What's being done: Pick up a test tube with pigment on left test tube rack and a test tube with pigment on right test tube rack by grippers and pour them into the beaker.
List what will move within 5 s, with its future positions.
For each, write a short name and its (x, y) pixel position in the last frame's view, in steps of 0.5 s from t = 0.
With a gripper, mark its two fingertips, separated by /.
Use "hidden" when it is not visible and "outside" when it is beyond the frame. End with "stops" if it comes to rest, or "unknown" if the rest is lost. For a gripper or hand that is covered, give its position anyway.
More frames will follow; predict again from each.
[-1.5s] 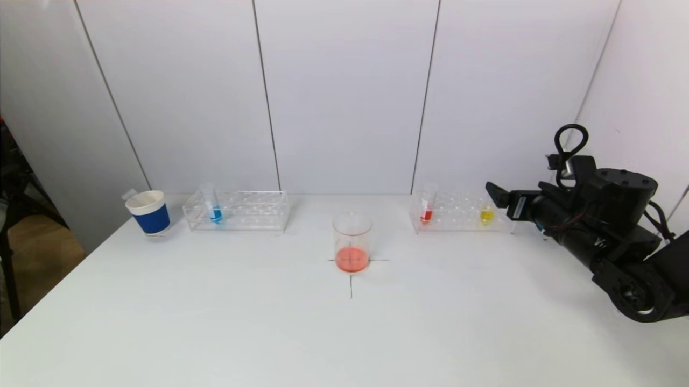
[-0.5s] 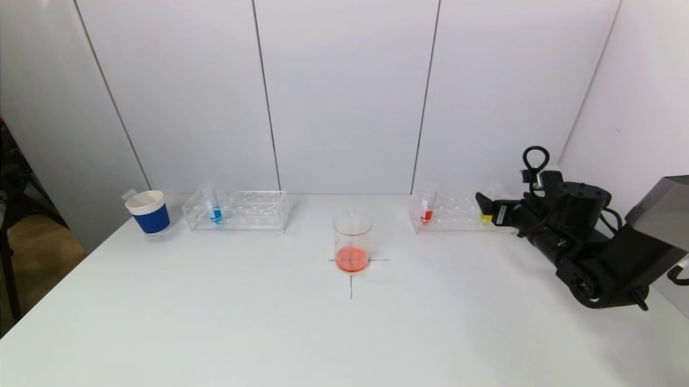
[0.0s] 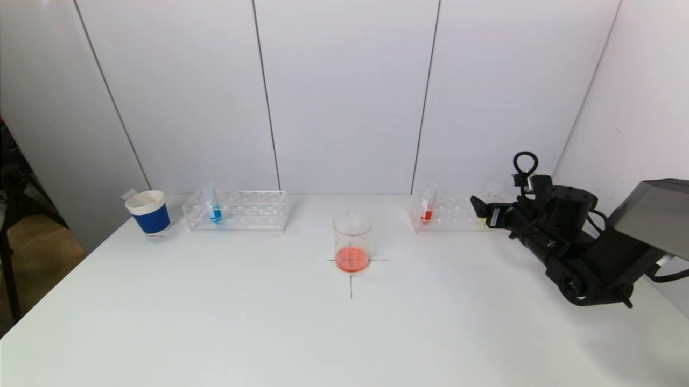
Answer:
test tube with yellow pigment: (491, 204) (491, 204) (491, 204) (491, 204) (491, 204) (491, 204) (491, 204) (491, 204) (492, 201) (495, 189) (506, 164)
robot's right gripper: (479, 194)/(522, 196) (476, 192)/(519, 194) (475, 187)/(517, 189) (476, 185)/(518, 187) (474, 186)/(515, 188) (474, 187)/(515, 188) (483, 188)/(504, 188) (488, 188)/(499, 188) (487, 184)/(498, 184) (490, 171)/(501, 171) (500, 146)/(512, 146)

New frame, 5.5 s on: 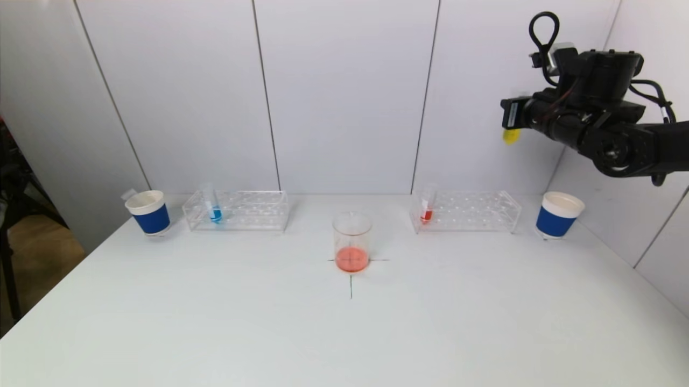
test tube with yellow pigment: (517, 117) (474, 79) (426, 107) (386, 139) (367, 163) (356, 177) (356, 182) (355, 186) (356, 186) (358, 182) (361, 171)
robot's right gripper: (508, 100)/(521, 99) (470, 59)/(481, 55) (412, 89)/(419, 79) (373, 133)/(376, 121) (349, 164)/(350, 151) (346, 180)/(345, 168) (344, 189)/(343, 177) (343, 189)/(342, 178) (346, 190)/(344, 179) (349, 186)/(346, 176) (352, 174)/(349, 165)

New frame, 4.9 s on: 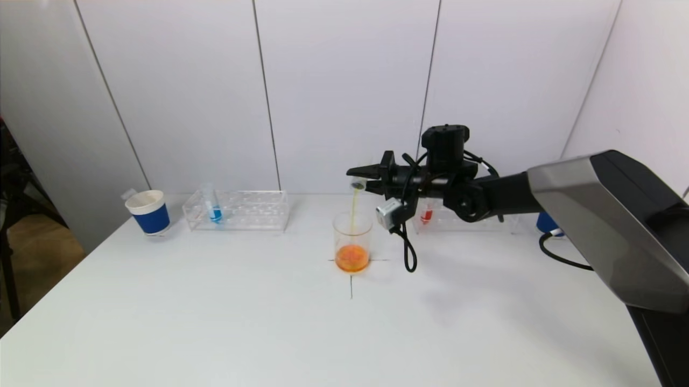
test tube with yellow pigment: (361, 173) (363, 166) (362, 169) (360, 151) (395, 136) (434, 122) (476, 114) (528, 123) (562, 135) (569, 148) (577, 162)
robot's right gripper: (351, 178)/(349, 169) (353, 168)/(350, 160) (352, 173)/(349, 164) (349, 154)/(349, 142) (369, 85)/(378, 73) (412, 80)/(425, 75) (469, 94)/(482, 92) (525, 101)/(540, 100) (561, 110)/(577, 109) (579, 123)/(594, 124) (577, 143)/(591, 144)

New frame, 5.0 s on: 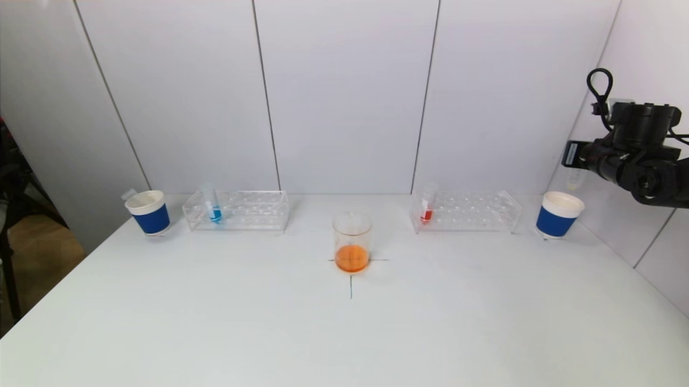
test tube with yellow pigment: (577, 162) (573, 182) (567, 195) (563, 202) (562, 204) (558, 208) stops
robot's right gripper: (577, 143)/(591, 144) (574, 163)/(587, 165) (566, 177)/(579, 179) (565, 184)/(578, 186) (565, 184)/(578, 186) (556, 182)/(588, 187) (549, 171)/(598, 178) (535, 152)/(591, 156) (582, 181)/(655, 184) outside outside

